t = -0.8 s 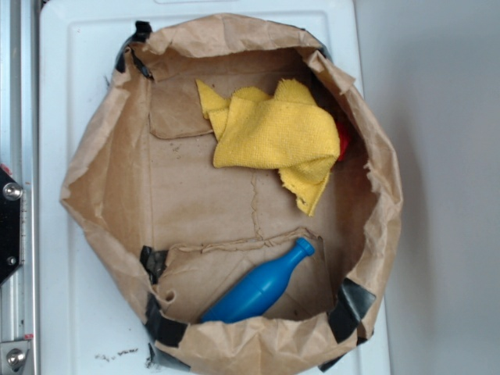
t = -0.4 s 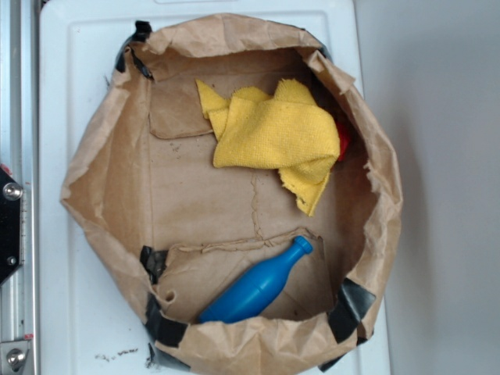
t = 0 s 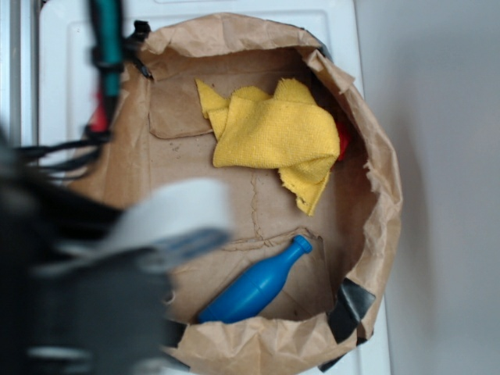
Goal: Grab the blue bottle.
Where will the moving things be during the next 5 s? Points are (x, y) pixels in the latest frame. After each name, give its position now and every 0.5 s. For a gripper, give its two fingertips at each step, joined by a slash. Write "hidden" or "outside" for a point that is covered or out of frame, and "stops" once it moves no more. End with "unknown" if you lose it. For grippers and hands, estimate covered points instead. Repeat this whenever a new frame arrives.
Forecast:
blue plastic bottle: (253, 290) (253, 290) (253, 290) (253, 290) (253, 290) (253, 290) (253, 290) hidden hidden hidden (247, 262)
robot's right gripper: (67, 272)/outside (249, 243)/(316, 325) (253, 181)/(316, 253) (251, 181)/(309, 253) (205, 233)/(249, 300) (214, 269)/(258, 334) (257, 258)/(309, 316) (253, 251)/(298, 306) (248, 248)/(280, 286) (241, 244)/(275, 284) (290, 185)/(339, 220)

